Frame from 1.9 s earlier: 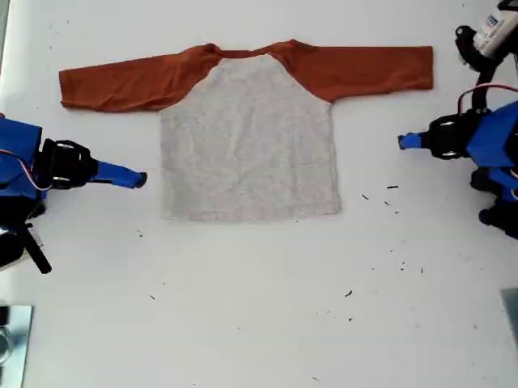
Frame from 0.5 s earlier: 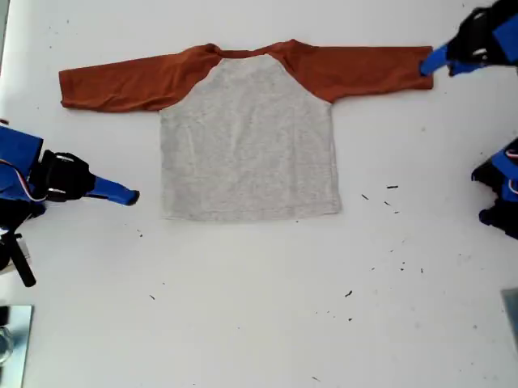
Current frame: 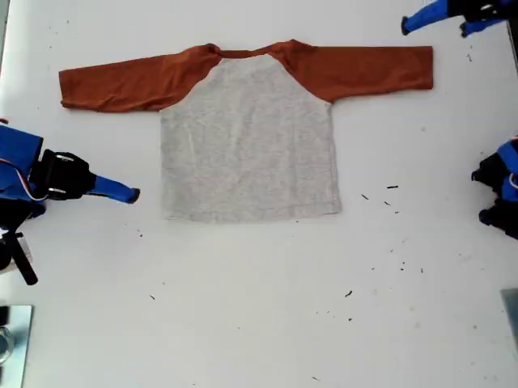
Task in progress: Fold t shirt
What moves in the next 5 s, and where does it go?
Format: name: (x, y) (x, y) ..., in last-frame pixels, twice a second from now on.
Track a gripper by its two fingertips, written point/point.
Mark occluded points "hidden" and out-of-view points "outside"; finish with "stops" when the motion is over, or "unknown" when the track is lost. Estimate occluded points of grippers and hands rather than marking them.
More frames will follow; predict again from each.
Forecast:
gray shirt with rust sleeves: (248, 123) (248, 123) (246, 125) (243, 127) (241, 129) (241, 129) (241, 129) (241, 129) (241, 129) (242, 130) (250, 135)
robot's left gripper: (134, 201)/(134, 201) (134, 201)/(134, 201) (134, 199)/(134, 199) (134, 199)/(134, 199) (136, 199)/(140, 199) (140, 192)/(140, 192) (98, 92)/(127, 75) (86, 95)/(120, 72) (83, 108)/(110, 80) (94, 129)/(113, 111) (103, 104)/(106, 101)
robot's right gripper: (458, 22)/(511, 20) (431, 75)/(467, 73) (429, 61)/(433, 61) (310, 115)/(314, 112) (342, 90)/(364, 78) (406, 134)/(415, 133) (403, 135)/(408, 134) (400, 136)/(404, 135) (396, 141)/(400, 140) (393, 144)/(396, 143) (391, 146)/(395, 145)

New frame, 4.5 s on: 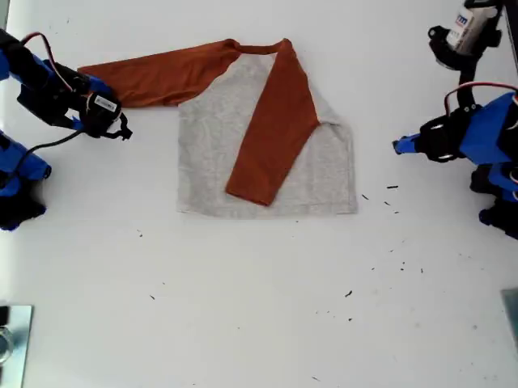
gray shirt with rust sleeves: (241, 129) (250, 135) (258, 140) (266, 145) (266, 145) (266, 145) (266, 145) (266, 145) (265, 145) (268, 147) (275, 180)
robot's left gripper: (94, 128)/(114, 108) (103, 106)/(106, 102) (153, 77)/(153, 77) (272, 130)/(294, 128) (189, 90)/(208, 82) (141, 141)/(157, 134) (152, 196)/(182, 193) (174, 211)/(202, 207) (182, 204)/(192, 204) (204, 207)/(205, 207) (211, 254)/(211, 254)
robot's right gripper: (393, 144)/(396, 143) (391, 146)/(395, 145) (392, 147)/(395, 146) (392, 148)/(395, 147) (392, 148)/(395, 147) (395, 149)/(401, 147) (377, 141)/(416, 130) (360, 175)/(391, 168) (350, 187)/(371, 183) (330, 192)/(333, 191) (349, 210)/(353, 209)

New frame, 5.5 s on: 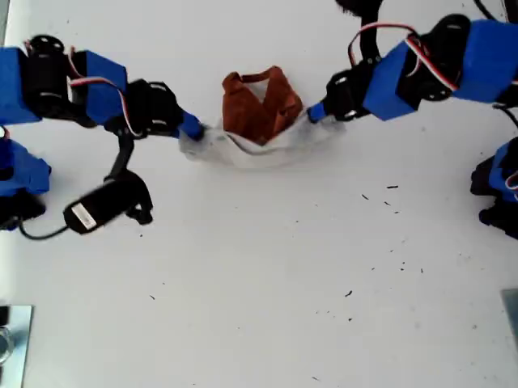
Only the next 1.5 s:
gray shirt with rust sleeves: (260, 125) (248, 110) stops
robot's left gripper: (203, 136)/(203, 136) (147, 70)/(166, 51) (133, 95)/(133, 93) (140, 170)/(141, 170)
robot's right gripper: (310, 108)/(314, 107) outside (390, 49)/(408, 54) (393, 156)/(397, 156)

